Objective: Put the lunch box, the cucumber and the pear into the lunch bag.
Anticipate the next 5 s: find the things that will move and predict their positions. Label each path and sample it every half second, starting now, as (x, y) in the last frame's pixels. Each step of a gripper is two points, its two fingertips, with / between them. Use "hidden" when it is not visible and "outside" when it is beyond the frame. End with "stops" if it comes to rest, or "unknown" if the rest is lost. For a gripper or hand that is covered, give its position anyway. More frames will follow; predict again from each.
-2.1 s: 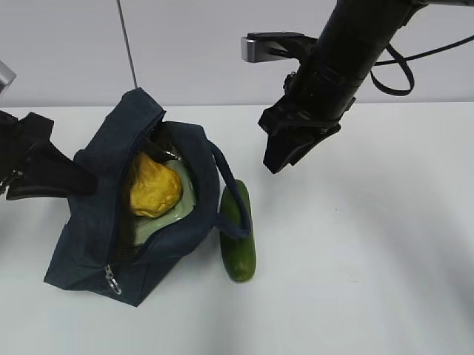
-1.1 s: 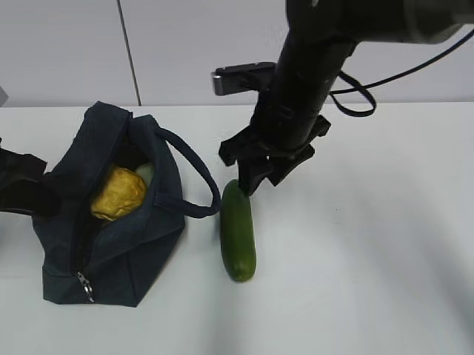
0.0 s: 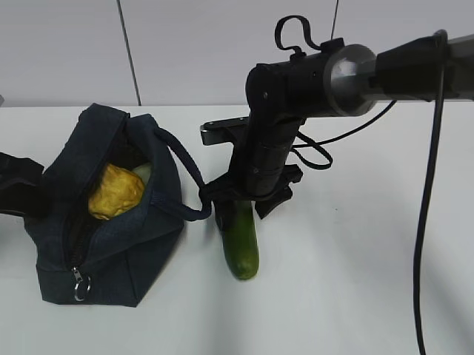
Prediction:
green cucumber: (239, 230) (256, 225) (262, 223) (264, 218) (265, 213) (267, 207) (259, 157) (227, 112) (165, 122) (131, 147) (132, 158)
robot's left gripper: (45, 210)/(45, 210) (45, 210)/(45, 210) (45, 210)/(45, 210) (45, 210)/(45, 210) (45, 210)/(45, 210) (45, 210)/(45, 210) (45, 210)/(45, 210) (45, 209)/(45, 209) (49, 201)/(49, 201) (63, 190)/(63, 190) (63, 190)/(63, 190)
robot's right gripper: (225, 221)/(259, 212) (239, 224)/(273, 213) (247, 225)/(274, 215) (248, 226)/(274, 216) (250, 226)/(274, 217) (253, 210)/(276, 200) (253, 167)/(276, 155) (218, 102)/(245, 95) (131, 95)/(163, 98) (122, 142)/(153, 142) (121, 149)/(153, 150)

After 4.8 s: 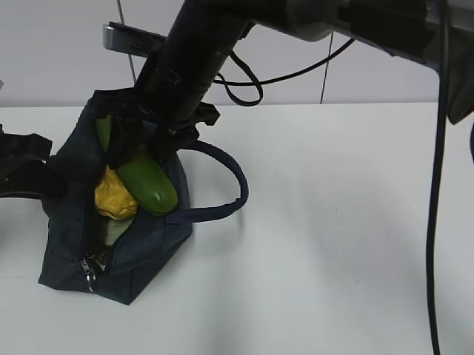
dark blue lunch bag: (113, 206) (113, 205) (113, 205) (113, 205) (114, 206) (114, 205) (114, 203) (114, 202) (115, 202) (116, 201) (145, 188)
green cucumber: (136, 165) (123, 144) (121, 150) (121, 155) (130, 170) (138, 163) (138, 163) (139, 162) (140, 162) (142, 162) (156, 175)
yellow pear: (118, 192) (119, 190) (120, 189) (122, 186) (125, 183) (125, 183) (125, 183) (126, 183) (127, 183) (129, 183) (140, 174)
pale green lunch box: (129, 207) (128, 206) (128, 205) (129, 205) (133, 204) (133, 204) (133, 204) (133, 204) (134, 203) (135, 202) (163, 195)
robot's left gripper: (63, 190)/(63, 190) (64, 192)/(64, 192) (66, 190)/(66, 190) (67, 189)/(67, 189) (68, 189)/(68, 189) (68, 189)/(68, 189) (68, 189)/(68, 189) (68, 189)/(68, 189) (68, 189)/(68, 189) (72, 192)/(72, 192) (82, 158)/(82, 158)
robot's right gripper: (124, 155)/(155, 155) (112, 124)/(144, 131) (112, 145)/(145, 150) (108, 136)/(142, 142) (111, 152)/(152, 155) (118, 135)/(161, 136) (152, 119)/(189, 115) (154, 138)/(184, 133) (161, 154)/(184, 149) (180, 151)/(180, 151) (205, 100)/(206, 100)

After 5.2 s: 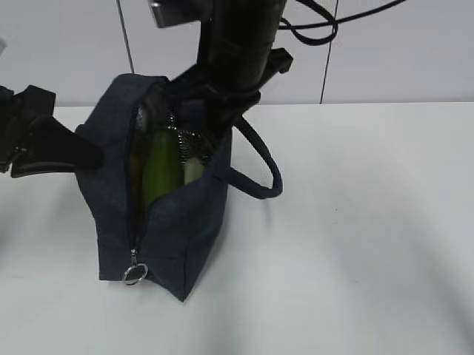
dark blue lunch bag: (156, 183) (194, 185) (209, 184) (215, 190) (224, 195) (229, 198) stops
green cucumber: (162, 180) (207, 195) (219, 194) (225, 202) (233, 211) (238, 217) stops
yellow pear: (145, 170) (183, 178) (194, 183) (203, 187) (215, 184) (223, 181) stops
pale green lunch box: (174, 192) hidden hidden (229, 194) (238, 194) (244, 195) stops
robot's left gripper: (98, 161)/(98, 161) (144, 167)/(144, 167) (149, 172)/(149, 172) (156, 187)/(156, 186) (141, 189)/(156, 179) (96, 169)/(110, 166) (28, 131)/(42, 134) (11, 214)/(25, 223) (8, 206)/(22, 213) (8, 185)/(22, 189) (52, 193)/(67, 200)
robot's right gripper: (223, 125)/(224, 125) (256, 119)/(256, 119) (260, 110)/(261, 110) (263, 124)/(266, 122) (253, 121)/(278, 106) (253, 45)/(285, 32) (318, 16)/(353, 4) (410, 193)/(436, 165) (403, 237)/(427, 208) (376, 266)/(397, 244) (331, 327)/(347, 298)

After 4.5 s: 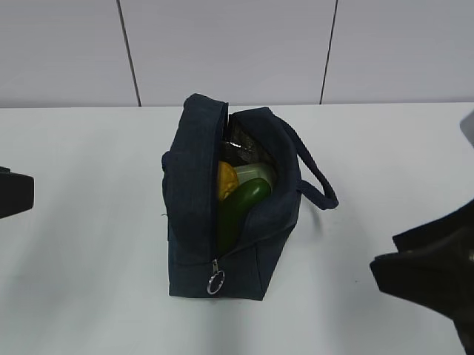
robot's left gripper: (8, 185)/(22, 189) (55, 193)/(70, 200) (89, 199)/(103, 208) (95, 191)/(109, 198) (98, 195)/(111, 202) (100, 198)/(112, 206) (102, 202)/(114, 210) (91, 209)/(104, 220) (112, 219)/(125, 235) (142, 211)/(157, 227) (167, 205)/(183, 217)
robot's right gripper: (376, 270)/(397, 248) (330, 326)/(346, 298) (316, 338)/(333, 315) (293, 352)/(312, 335) (296, 343)/(314, 321) (373, 304)/(393, 284) (326, 236)/(347, 216) (329, 302)/(349, 280) (319, 349)/(340, 333) (264, 342)/(281, 318) (252, 349)/(267, 324)

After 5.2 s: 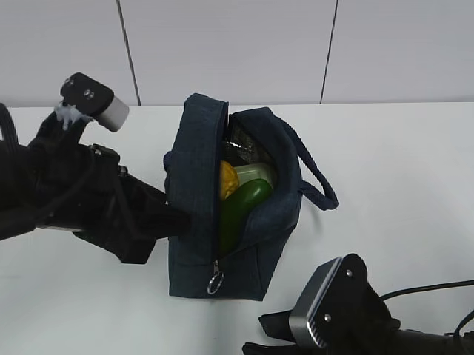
dark blue lunch bag: (229, 198) (229, 198) (229, 198) (234, 198) (237, 197) (244, 193) stops
green cucumber: (238, 217) (238, 217) (239, 217) (240, 217) (243, 217) (249, 219) stops
yellow pear: (223, 181) (223, 181) (223, 181) (226, 182) (229, 182) (233, 178) (234, 180) stops
robot's left gripper: (169, 207)/(185, 219) (174, 206)/(191, 215) (187, 215)/(191, 217) (191, 219)/(191, 219) (192, 219)/(193, 219) (195, 208)/(196, 208) (193, 203)/(193, 203) stops
robot's right gripper: (249, 348)/(265, 323) (247, 345)/(263, 320) (243, 338)/(259, 313) (240, 304)/(257, 280) (228, 310)/(244, 288) (222, 304)/(239, 284) (218, 301)/(235, 281) (218, 290)/(234, 270) (215, 287)/(231, 266) (207, 289)/(223, 267) (217, 276)/(220, 272)

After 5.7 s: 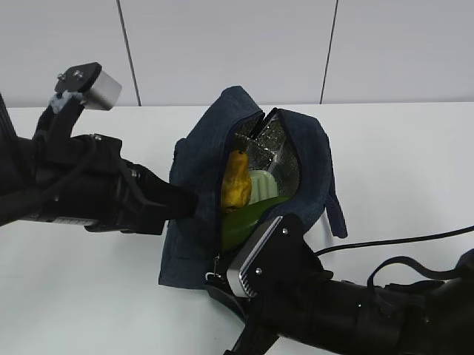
dark blue lunch bag: (244, 192) (240, 193) (237, 196) (236, 200) (233, 202) (231, 205) (230, 205) (230, 207) (230, 209) (228, 211) (226, 211)
robot's left gripper: (193, 204)/(193, 204) (191, 202)/(191, 202) (192, 205)/(192, 206) (193, 206)/(193, 206) (194, 214)/(194, 214) (193, 219)/(194, 219) (194, 220)/(194, 220) (196, 223)/(196, 223) (196, 227)/(196, 228) (196, 232)/(196, 232) (195, 234)/(195, 234)
robot's right gripper: (216, 280)/(216, 280) (210, 287)/(210, 287) (232, 277)/(232, 277) (237, 248)/(237, 248) (225, 220)/(225, 220) (228, 204)/(228, 204) (236, 181)/(236, 181) (250, 160)/(250, 160) (262, 134)/(262, 134) (251, 126)/(251, 126) (241, 117)/(241, 117)

